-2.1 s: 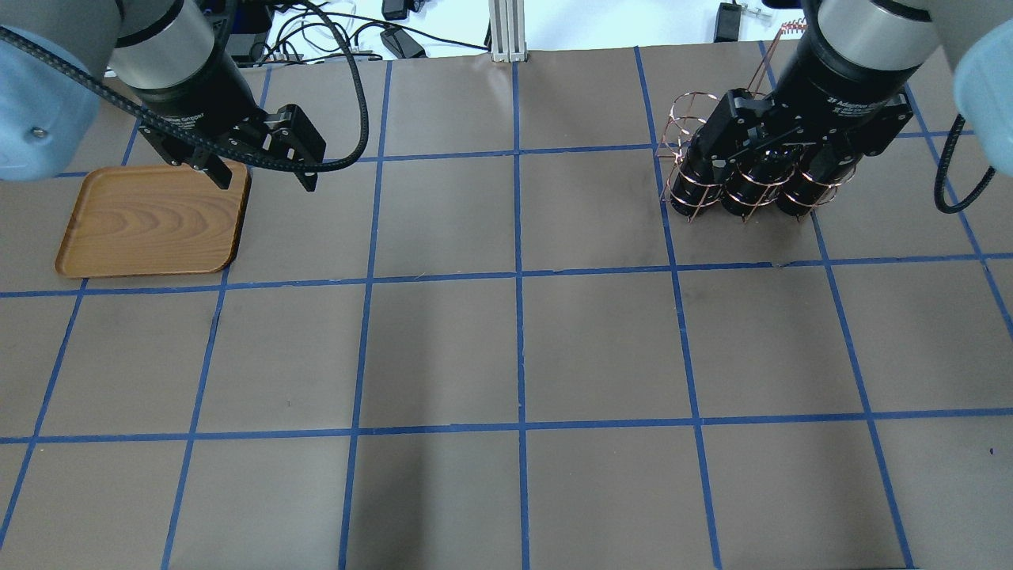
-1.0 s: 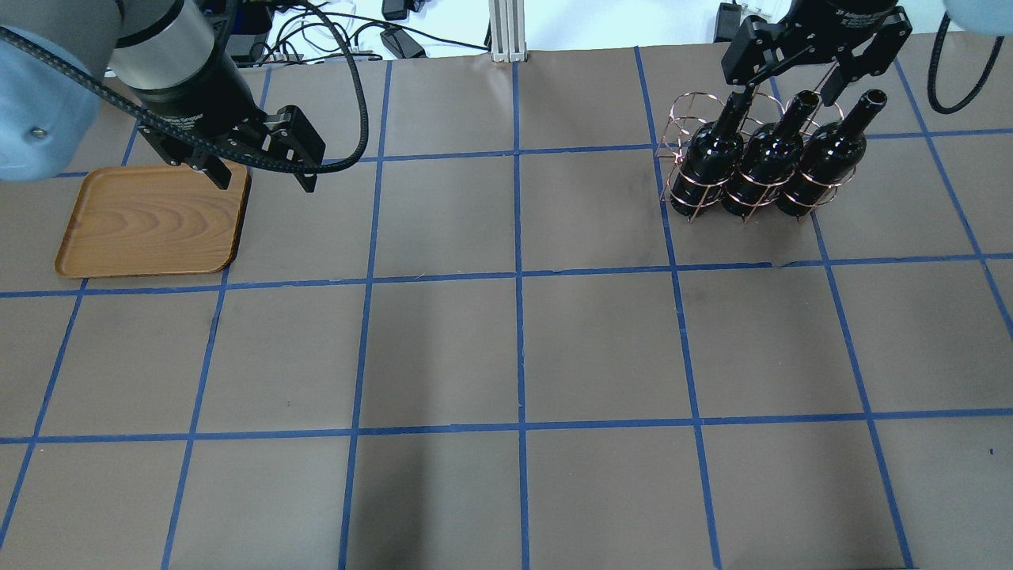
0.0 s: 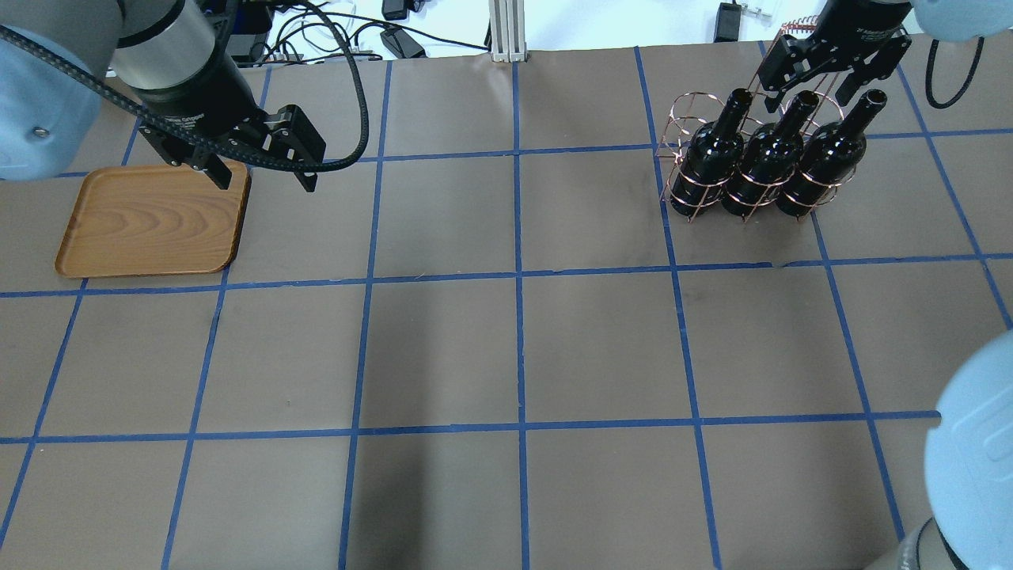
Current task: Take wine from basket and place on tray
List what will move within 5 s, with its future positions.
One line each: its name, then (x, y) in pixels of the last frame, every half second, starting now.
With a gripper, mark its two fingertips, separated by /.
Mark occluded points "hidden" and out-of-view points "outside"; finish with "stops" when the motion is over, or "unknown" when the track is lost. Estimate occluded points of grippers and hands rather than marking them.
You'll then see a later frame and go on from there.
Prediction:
dark wine bottle: (768, 158) (768, 158) (768, 158) (776, 149) (795, 134) (793, 150) (676, 221) (550, 272) (463, 304) (397, 322) (364, 335)
robot's left gripper: (230, 183)/(309, 185) (231, 183)/(309, 185) (231, 183)/(309, 184) (230, 182)/(308, 184) (230, 183)/(309, 185) (227, 179)/(306, 181) (213, 179)/(292, 179) (199, 179)/(278, 178) (167, 175)/(244, 176) (140, 174)/(218, 177) (103, 176)/(181, 179)
robot's right gripper: (774, 104)/(841, 98) (774, 111)/(831, 106) (784, 114)/(811, 112) (792, 105)/(815, 103) (826, 67)/(854, 65) (836, 82)/(868, 78) (671, 172)/(701, 171) (533, 233)/(560, 234) (444, 268)/(470, 270) (366, 296)/(393, 297) (330, 321)/(357, 322)

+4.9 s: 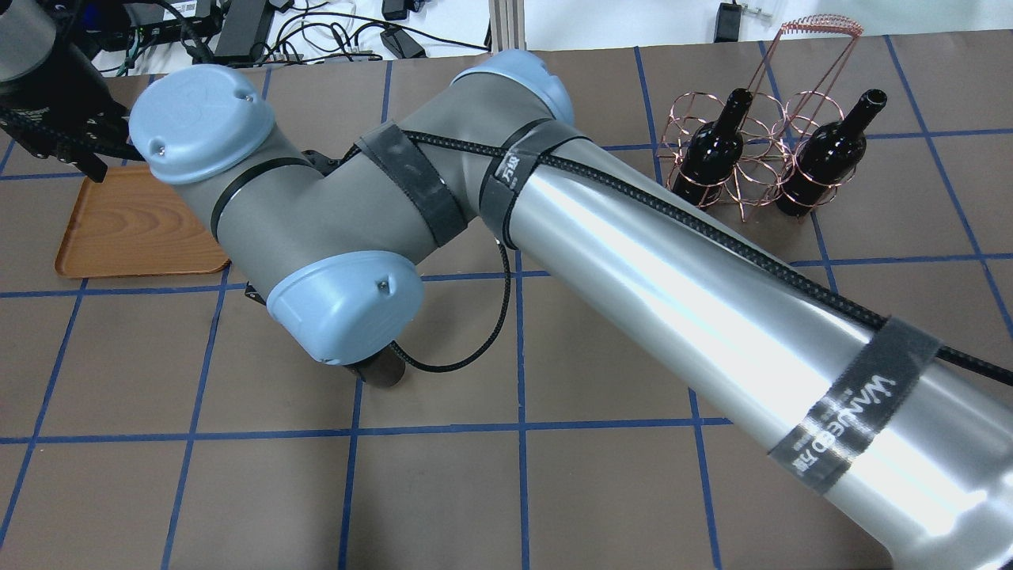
robot's left gripper: (107, 176)/(185, 179) (87, 178)/(164, 181) (84, 177)/(162, 180) (92, 178)/(169, 181) (105, 179)/(179, 180) (107, 177)/(182, 178) (183, 192)/(259, 192) (260, 235)/(336, 235) (273, 277)/(347, 278) (285, 287)/(352, 287) (290, 293)/(353, 290)
robot's right gripper: (332, 320)/(359, 321) (329, 321)/(356, 322) (329, 317)/(355, 318) (317, 316)/(359, 318) (293, 303)/(371, 307) (376, 253)/(463, 260) (541, 193)/(638, 191) (688, 196)/(789, 187) (696, 177)/(795, 171) (696, 158)/(794, 153) (697, 125)/(795, 121)

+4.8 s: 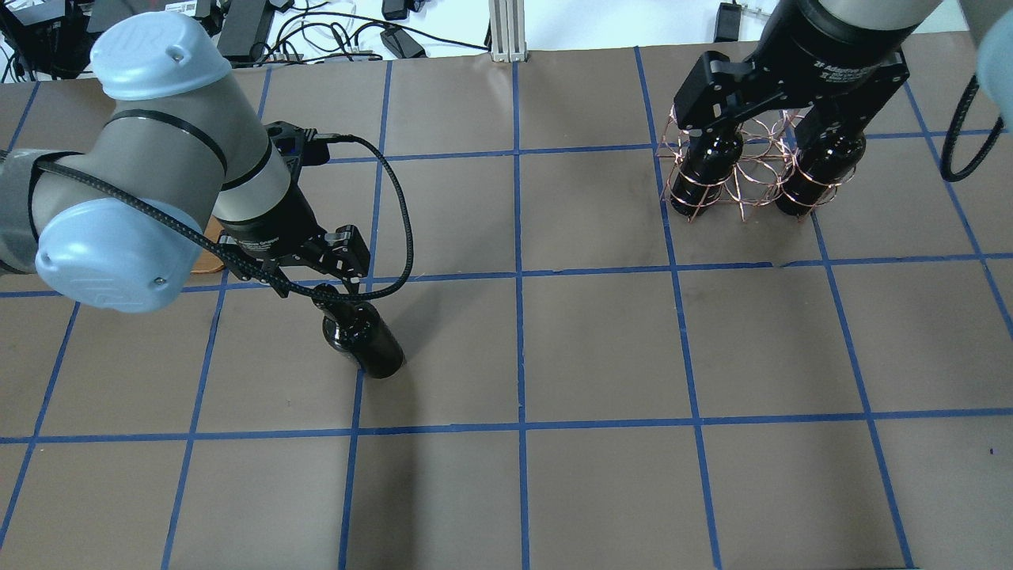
dark wine bottle: (361, 332) (361, 332) (361, 332) (361, 332) (352, 321) (328, 290) (279, 257) (221, 220) (169, 191) (129, 183) (109, 183)
robot's left gripper: (289, 291)/(352, 289) (294, 297)/(352, 292) (312, 301)/(352, 295) (322, 302)/(344, 298) (314, 288)/(337, 285) (290, 251)/(314, 249) (244, 214)/(267, 214) (173, 174)/(196, 175) (113, 142)/(134, 143) (63, 137)/(84, 139) (41, 138)/(60, 140)
robot's right gripper: (696, 145)/(794, 141) (697, 112)/(795, 108) stops

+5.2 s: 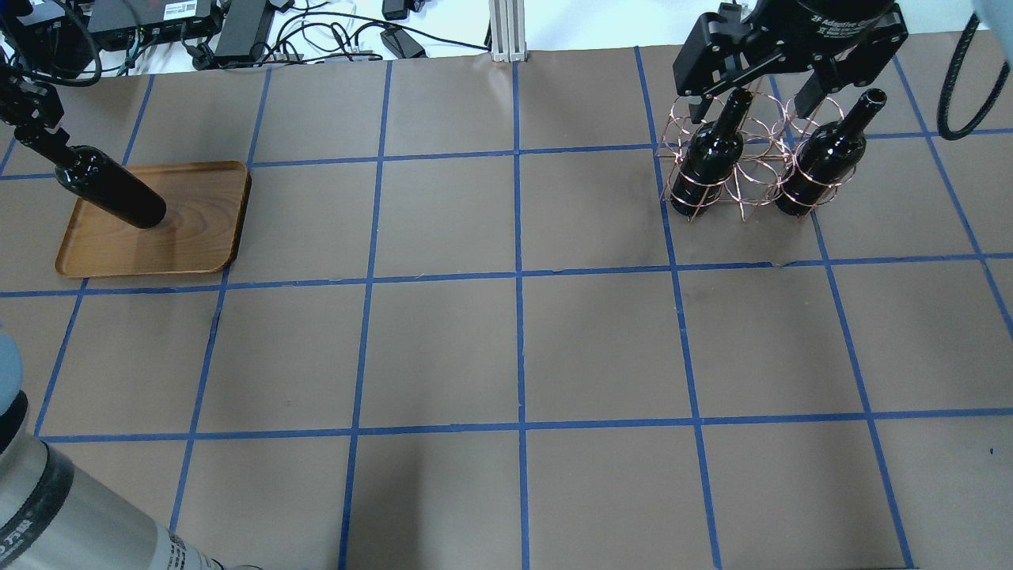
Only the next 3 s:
robot's left gripper: (41, 139)/(60, 142) (48, 143)/(67, 146) (54, 148)/(72, 150) (42, 143)/(73, 147) (20, 125)/(75, 131) (35, 115)/(107, 115) (145, 123)/(223, 122)

